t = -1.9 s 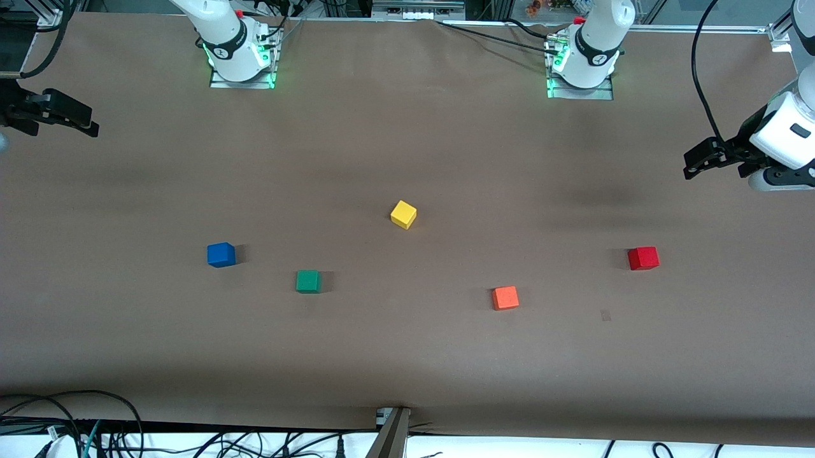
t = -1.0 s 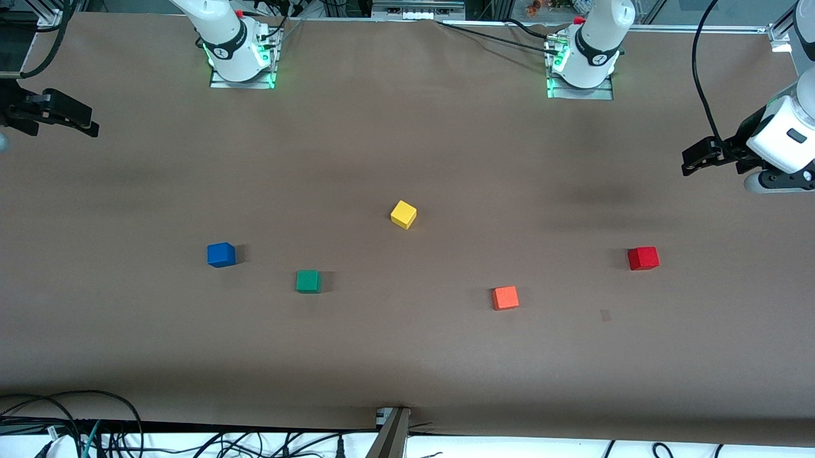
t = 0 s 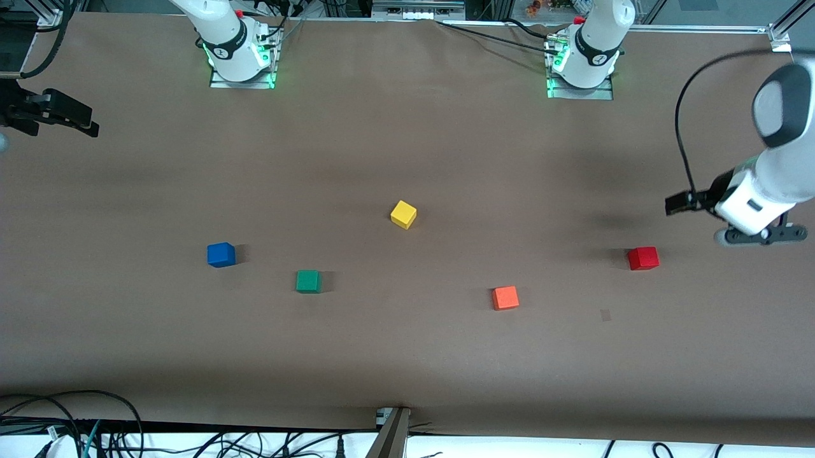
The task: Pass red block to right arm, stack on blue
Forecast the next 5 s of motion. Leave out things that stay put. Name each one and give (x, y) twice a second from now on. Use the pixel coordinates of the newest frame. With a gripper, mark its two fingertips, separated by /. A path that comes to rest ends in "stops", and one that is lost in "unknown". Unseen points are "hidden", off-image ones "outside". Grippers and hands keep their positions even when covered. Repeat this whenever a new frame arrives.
red block: (643, 258) (643, 258) (643, 258) (643, 258) (630, 263) (604, 271) (544, 253) (479, 232) (424, 212) (396, 215) (368, 217)
robot's left gripper: (668, 212)/(711, 210) (645, 252)/(682, 251) (631, 261)/(666, 262) (628, 257)/(658, 257) (628, 259)/(648, 260) (601, 267)/(622, 274) (529, 238)/(543, 256) (469, 214)/(474, 237) (416, 199)/(418, 225) (380, 208)/(382, 234) (359, 206)/(362, 230)
robot's right gripper: (40, 131)/(95, 132) (40, 132)/(95, 132) (40, 132)/(95, 133) (40, 132)/(95, 133) (40, 132)/(95, 133) (48, 138)/(101, 139) (87, 164)/(133, 163) (170, 182)/(200, 177) (257, 206)/(264, 202) (308, 218)/(299, 213) (351, 224)/(342, 221)

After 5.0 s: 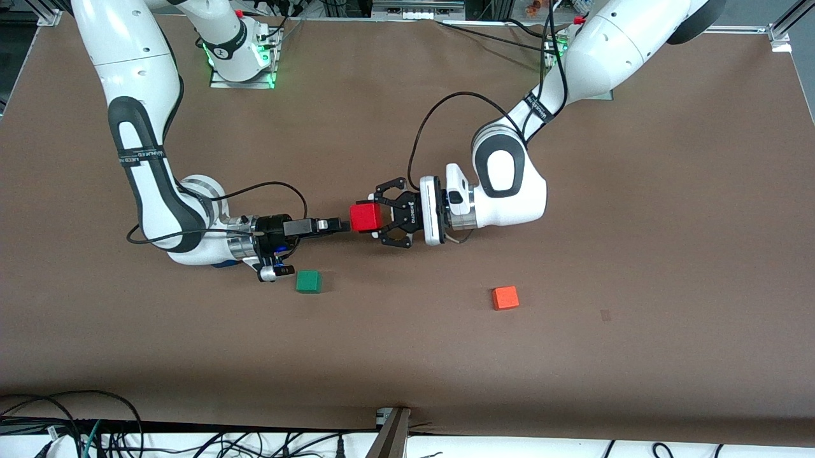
red block: (365, 218) (365, 220) (364, 220) (364, 220) (365, 218) (357, 222) (316, 229) (272, 241) (232, 252) (217, 255) (211, 251)
robot's left gripper: (358, 205)/(361, 230) (358, 208)/(361, 233) (358, 208)/(361, 233) (357, 208)/(360, 233) (359, 201)/(366, 242) (376, 202)/(383, 246) (413, 199)/(424, 241) (458, 208)/(467, 249) (523, 208)/(536, 248) (582, 192)/(608, 227) (631, 178)/(679, 196)
robot's right gripper: (352, 224)/(343, 221) (361, 223)/(354, 221) (367, 225)/(361, 223) (370, 224)/(366, 223) (370, 224)/(367, 222) (362, 228)/(358, 227) (318, 238)/(320, 232) (268, 251)/(280, 242) (224, 260)/(243, 254) (205, 262)/(227, 258) (203, 256)/(224, 253)

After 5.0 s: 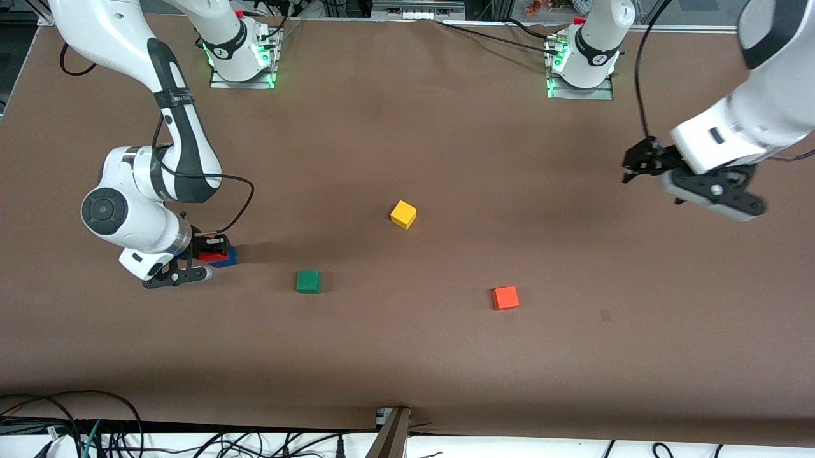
robot's left gripper: (626, 179)/(674, 198) (669, 167)/(719, 175) (668, 168)/(719, 172) (674, 181)/(725, 185) (674, 175)/(725, 179) (674, 163)/(725, 167) (671, 163)/(723, 167) (668, 162)/(720, 166) (670, 164)/(723, 168) (668, 165)/(720, 170) (664, 164)/(716, 169)

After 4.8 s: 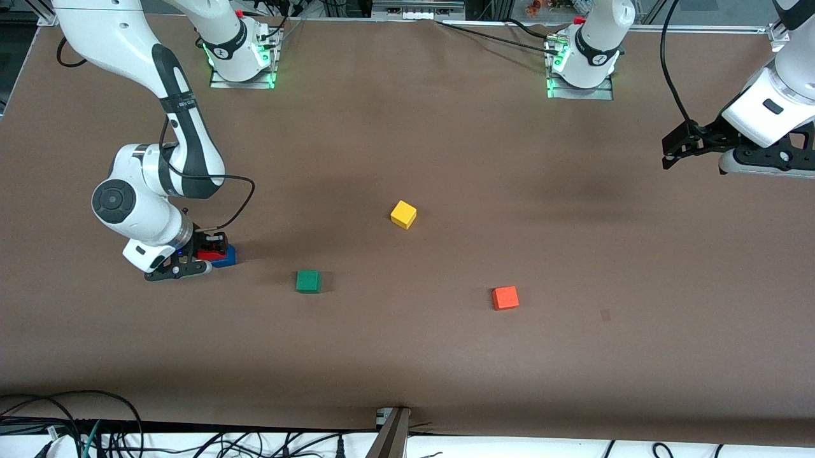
robot's right gripper: (201, 256)/(222, 253) (201, 255)/(222, 252) (201, 255)/(222, 252) (201, 256)/(222, 253) (201, 256)/(222, 253) (193, 256)/(227, 251) (187, 260)/(224, 254) (160, 247)/(200, 241) (122, 212)/(168, 205) (92, 179)/(141, 177) (46, 129)/(99, 128)

